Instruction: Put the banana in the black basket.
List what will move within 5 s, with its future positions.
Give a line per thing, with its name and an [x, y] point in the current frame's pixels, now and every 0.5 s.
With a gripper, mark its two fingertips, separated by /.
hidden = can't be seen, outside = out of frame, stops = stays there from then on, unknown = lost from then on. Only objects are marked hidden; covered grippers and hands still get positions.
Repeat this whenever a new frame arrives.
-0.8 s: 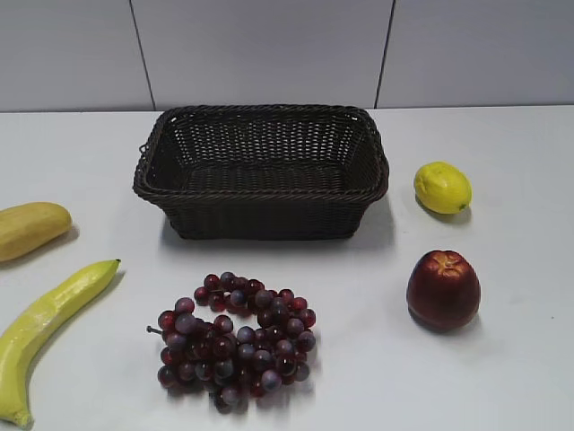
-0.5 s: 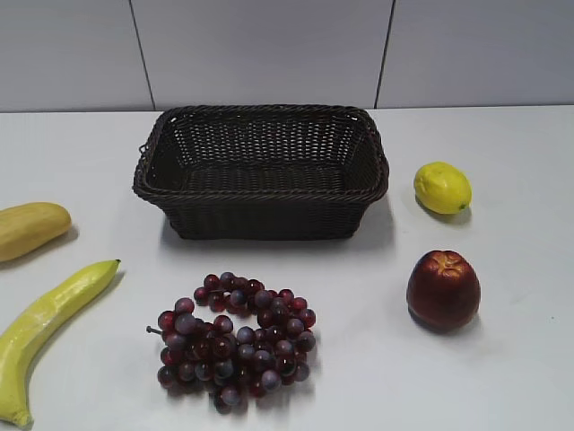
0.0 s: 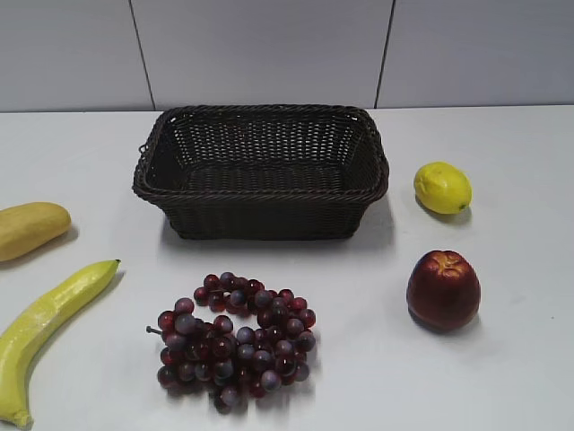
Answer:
yellow banana: [43, 325] [43, 325] [43, 325] [43, 325] [43, 325] [43, 325] [43, 325] [32, 311] [19, 294] [48, 184] [149, 92]
robot's left gripper: outside outside outside outside/[3, 267] outside/[14, 259] [1, 277]/[52, 291] [26, 298]/[71, 314] [37, 307]/[80, 322] [32, 311]/[63, 326] [36, 148]/[54, 177] [184, 61]/[187, 95]

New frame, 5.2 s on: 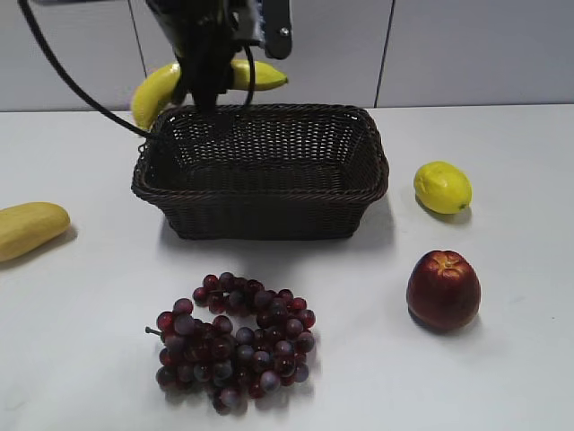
yellow banana: [203, 81] [239, 122] [260, 152] [259, 165] [258, 176] stops
robot's left gripper: [232, 67]/[232, 100] [284, 90]/[283, 122] [273, 93]/[274, 142] [126, 88]/[145, 126] outside/[33, 101] outside outside outside stops

